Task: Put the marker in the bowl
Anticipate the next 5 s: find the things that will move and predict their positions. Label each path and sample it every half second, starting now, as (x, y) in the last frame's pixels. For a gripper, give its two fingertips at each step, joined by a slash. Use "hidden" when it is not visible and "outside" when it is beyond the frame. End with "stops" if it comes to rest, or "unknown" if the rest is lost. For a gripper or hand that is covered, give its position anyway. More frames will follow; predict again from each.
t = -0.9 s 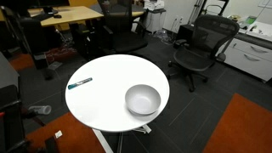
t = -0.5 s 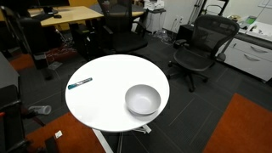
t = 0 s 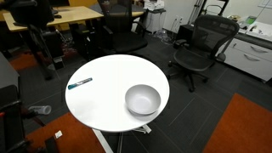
teal marker: (80, 83) (80, 83) (80, 83) (80, 83) (80, 83) (80, 83) (82, 83) (94, 77) (107, 72) (123, 67) (142, 71)
gripper: (60, 67)/(48, 56) (71, 71)/(62, 62) (74, 80)/(67, 70) (75, 81)/(69, 72) (77, 80)/(72, 73) (80, 82)/(75, 75) (79, 83)/(77, 80) (81, 82)/(80, 81) (96, 77)/(95, 76) (122, 67)/(121, 66) (143, 71)/(142, 69)

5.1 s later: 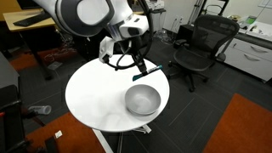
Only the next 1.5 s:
teal marker: (147, 73) (149, 82) (146, 94) (142, 106)
gripper: (146, 74)/(145, 72) (148, 84)/(147, 82) (145, 89)/(144, 87) (144, 92)/(141, 83)

